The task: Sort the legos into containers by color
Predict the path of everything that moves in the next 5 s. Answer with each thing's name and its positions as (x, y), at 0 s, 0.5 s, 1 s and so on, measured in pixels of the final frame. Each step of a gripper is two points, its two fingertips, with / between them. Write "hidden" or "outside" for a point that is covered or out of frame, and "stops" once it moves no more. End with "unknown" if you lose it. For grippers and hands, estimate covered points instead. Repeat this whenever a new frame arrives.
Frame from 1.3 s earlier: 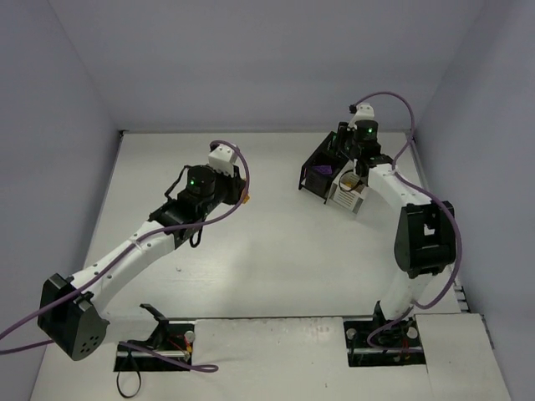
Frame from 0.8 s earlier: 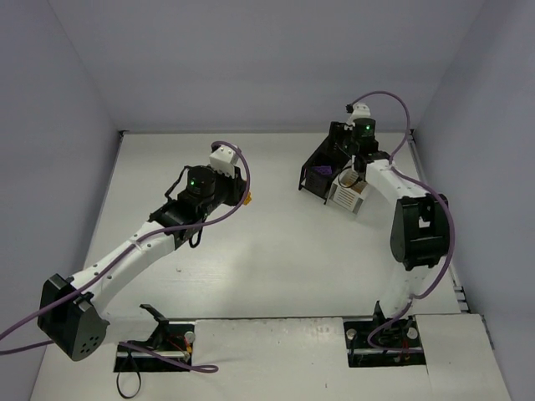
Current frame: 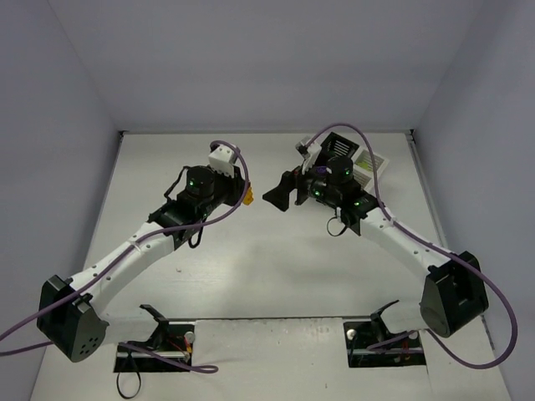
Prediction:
orange lego brick: (247, 195) (247, 192) (247, 191) (254, 190) (310, 177) hidden hidden hidden (355, 186) stops
robot's left gripper: (246, 182)/(248, 182) (246, 181)/(248, 182) (246, 181)/(249, 181) (235, 176)/(254, 181) (215, 167)/(238, 170) (211, 169)/(234, 171) (211, 169)/(234, 171) (211, 169)/(235, 171) (191, 167)/(217, 169) (149, 199)/(176, 198) (147, 216)/(175, 213)
robot's right gripper: (263, 196)/(278, 183) (245, 207)/(258, 195) (242, 195)/(249, 188) (246, 194)/(250, 191) (312, 176)/(318, 175) (355, 176)/(362, 176) (348, 176)/(360, 177) (343, 168)/(371, 170) (364, 179)/(395, 182) (369, 196)/(400, 199) (371, 200)/(402, 205)

